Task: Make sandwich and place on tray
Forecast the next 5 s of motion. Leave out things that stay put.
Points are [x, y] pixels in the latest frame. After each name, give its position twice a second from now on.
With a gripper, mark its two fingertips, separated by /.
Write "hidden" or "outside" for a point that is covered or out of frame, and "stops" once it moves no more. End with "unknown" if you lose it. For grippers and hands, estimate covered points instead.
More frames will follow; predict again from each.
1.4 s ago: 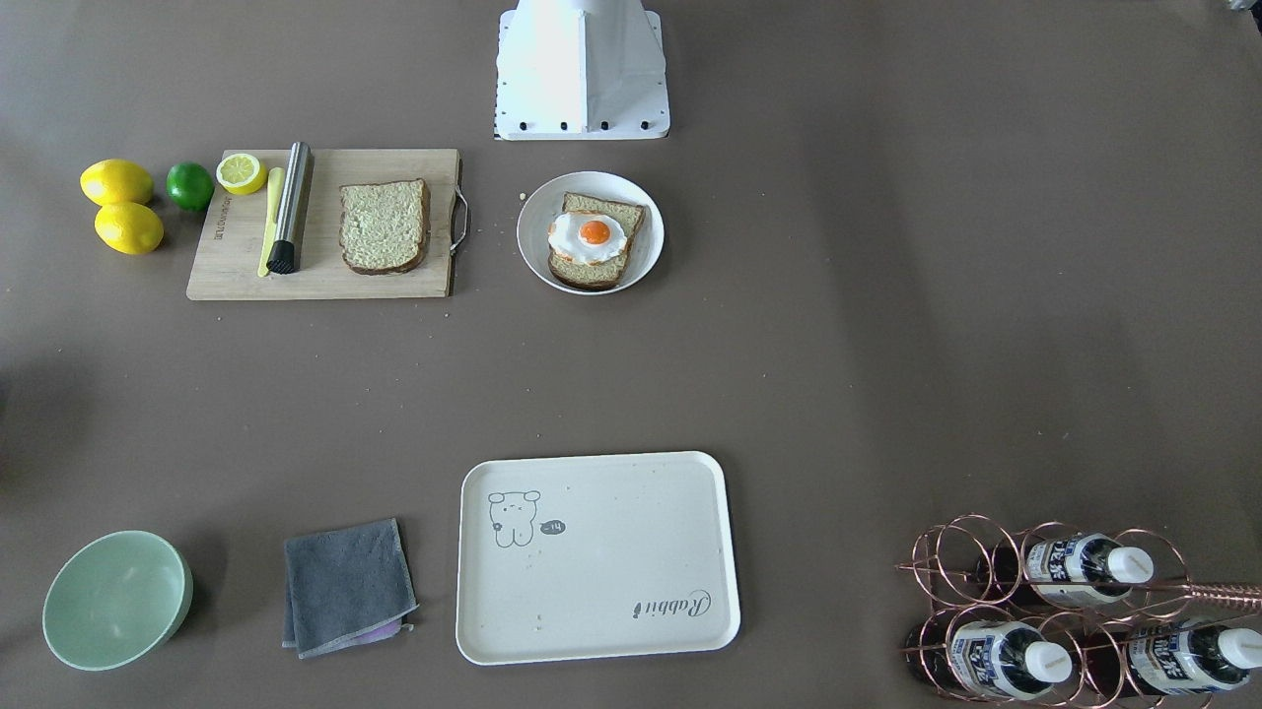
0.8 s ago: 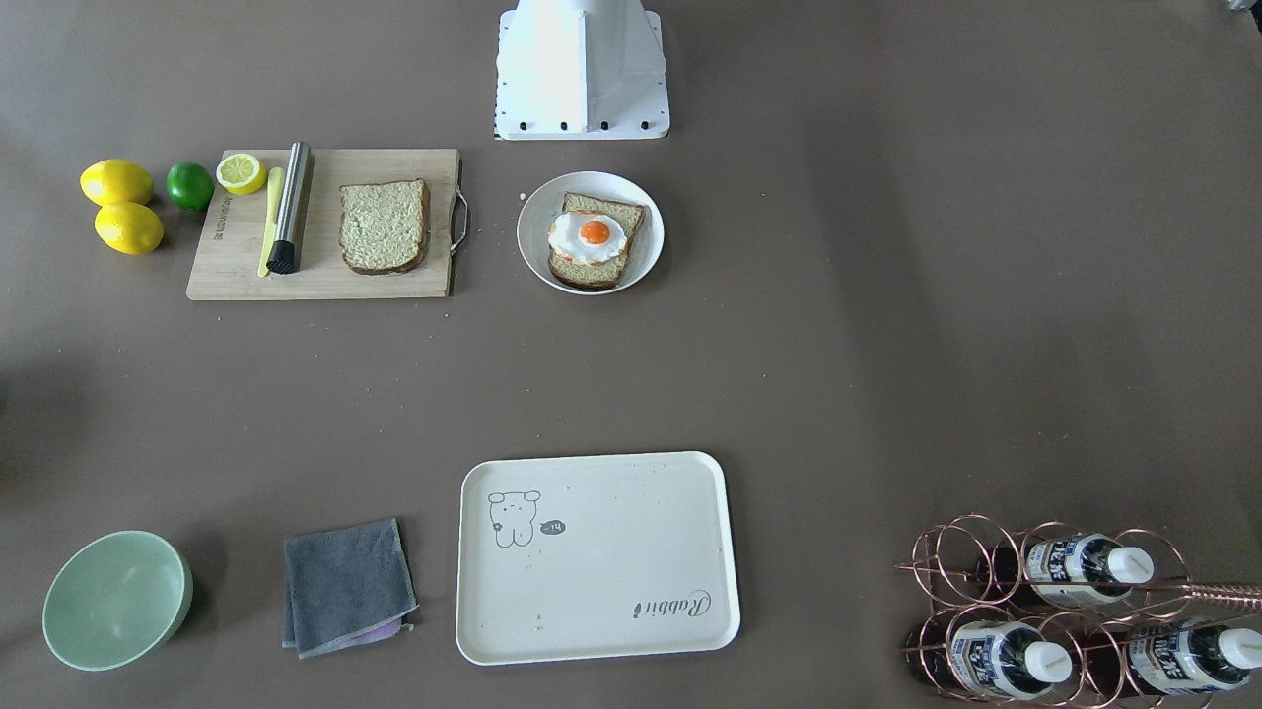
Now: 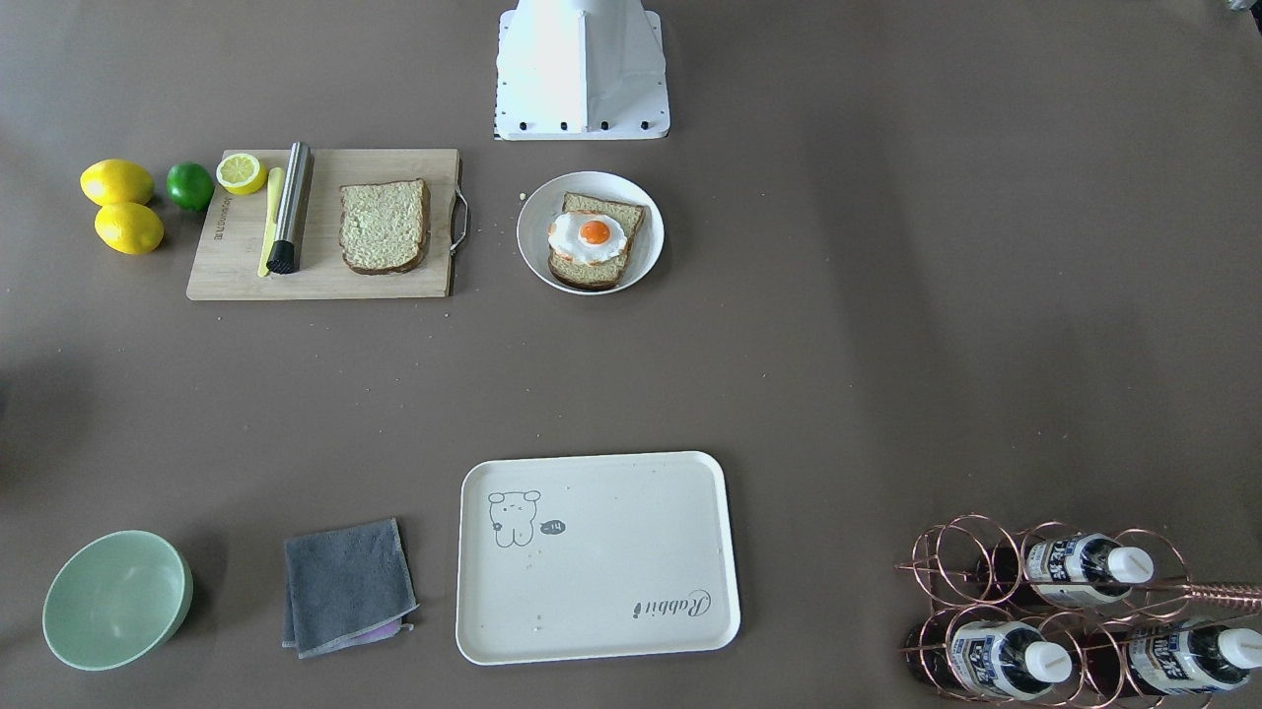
robot's right gripper: outside outside outside outside outside [12, 198]/outside [201, 222]/[134, 239] [332, 217]/[276, 234] [367, 212]/[328, 223] [364, 226]/[331, 235] [355, 232]/[331, 238]

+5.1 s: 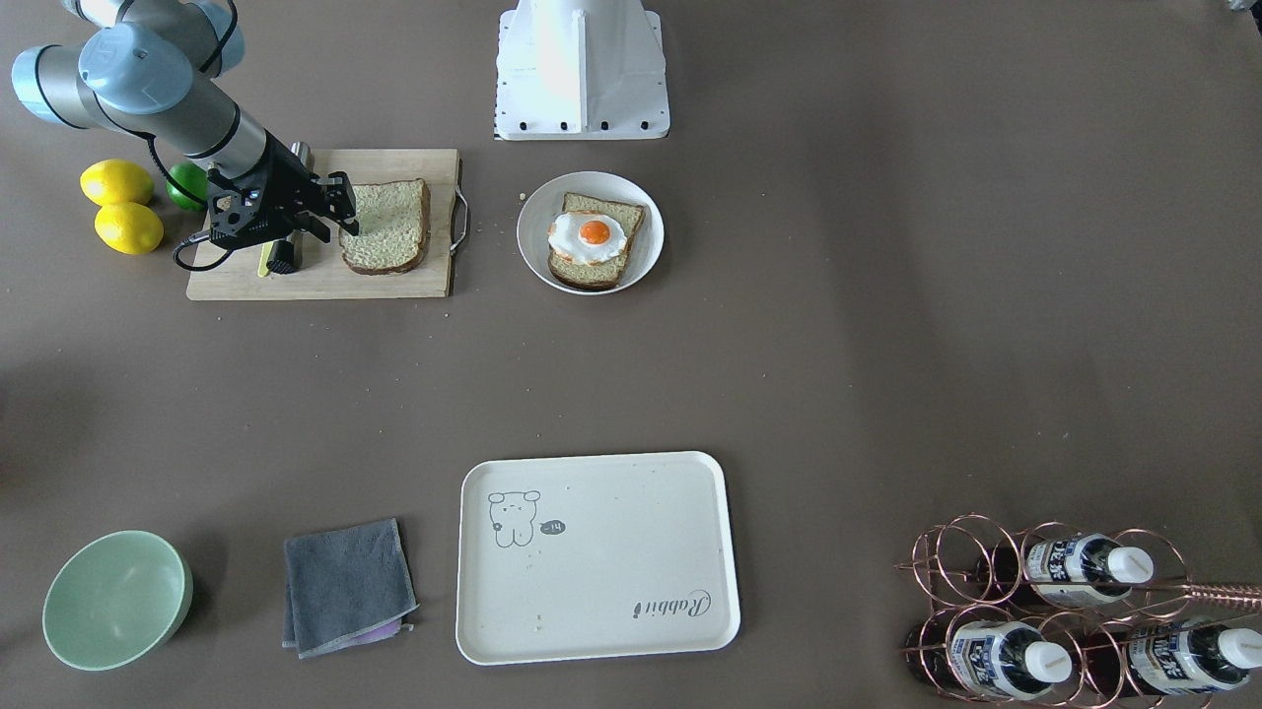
plain bread slice: [383, 225] [385, 225] [388, 225] [399, 222] [431, 216] [499, 203] [561, 209] [601, 216] stops
robot's left gripper: outside outside outside outside outside outside outside outside outside outside outside/[1240, 173]
robot's right gripper: [356, 232]/[336, 237] [359, 232]/[339, 237] [351, 233]/[348, 233] [363, 222]/[362, 223] [416, 208]/[415, 209] [500, 197]/[498, 198] [560, 205]/[559, 206] [563, 213]/[561, 213] [561, 215]/[560, 215] [563, 213]/[553, 214] [546, 221]/[505, 229]

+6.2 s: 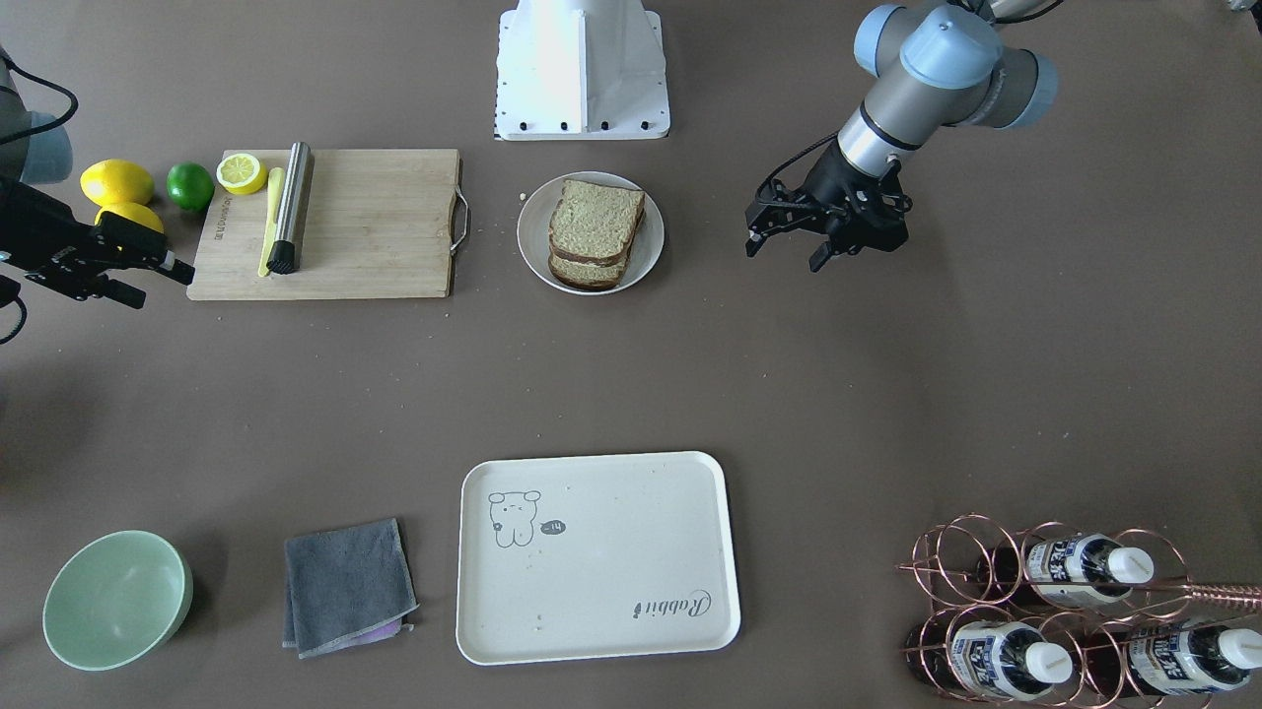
plain bread slice: [596, 223] [596, 223] [596, 223] [596, 223] [596, 223] [596, 223] [591, 224] [586, 227] [583, 236] [591, 292] [600, 349]
round white plate: [590, 232] [590, 232] [590, 232] [590, 232] [590, 232] [590, 232] [586, 234] [583, 236] [581, 246] [588, 304] [596, 362]
bread slice with fried egg: [594, 240] [594, 240] [594, 240] [594, 240] [594, 240] [594, 240] [590, 243] [585, 246] [583, 256] [592, 316] [602, 376]
robot's left gripper: [806, 273]/[747, 259] [738, 254]/[681, 237] [708, 253]/[652, 240] [704, 250]/[648, 237] [695, 250]/[648, 241] [677, 248]/[641, 241] [664, 248]/[651, 246] [656, 246]/[655, 246] [647, 243]/[645, 243] [647, 261]/[645, 261] [672, 343]/[671, 343]
robot's right gripper: [196, 280]/[150, 302] [80, 282]/[25, 308] outside outside outside outside outside outside outside outside outside

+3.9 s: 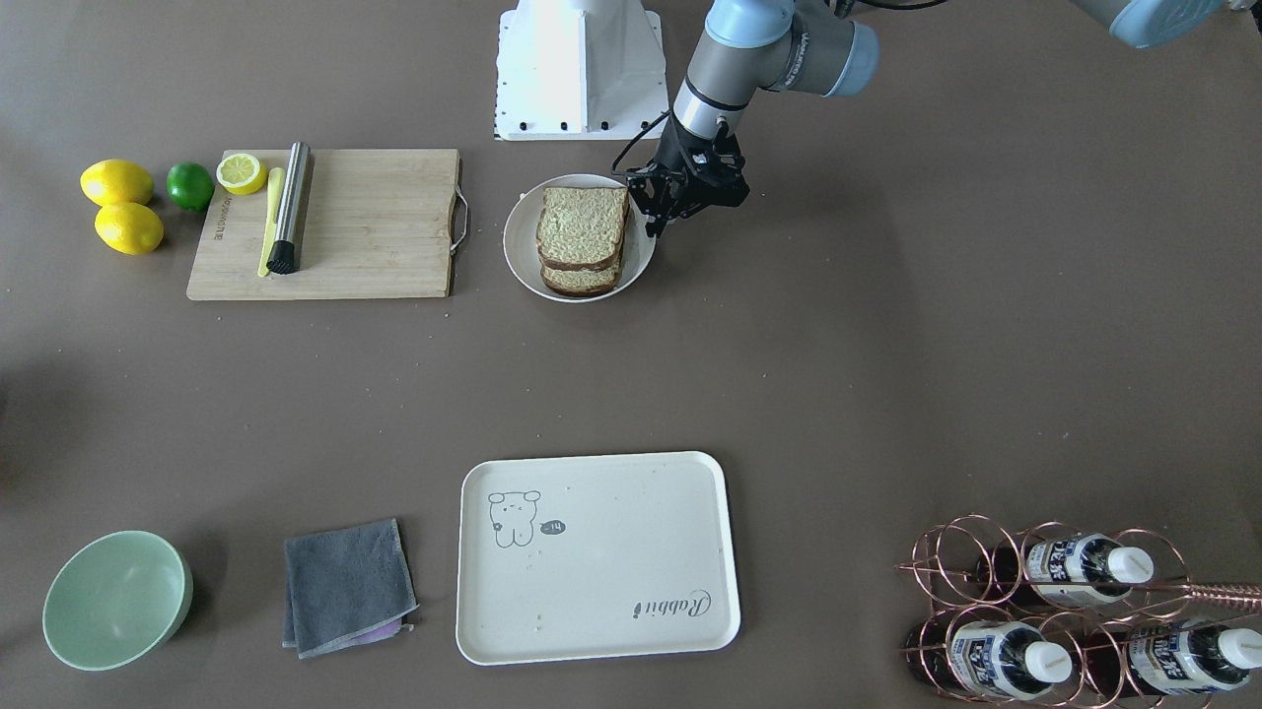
plain bread slice: [582, 228] [590, 284] [598, 340] [605, 420] [612, 503] [611, 544] [601, 538] stops
round white plate: [580, 238] [587, 296] [595, 354] [602, 432] [609, 512] [609, 552] [599, 546] stops
bread slice with fried egg: [582, 248] [591, 308] [600, 367] [607, 445] [614, 525] [613, 565] [604, 559] stops
robot's left gripper: [648, 242]/[647, 242] [646, 258]/[645, 257] [669, 326]/[668, 326] [692, 459]/[690, 460] [702, 524]/[700, 524] [684, 524]/[682, 525] [684, 519]/[665, 523] [727, 504]/[690, 511] [861, 416]/[812, 417] [1039, 333]/[970, 325] [1245, 250]/[1170, 233]

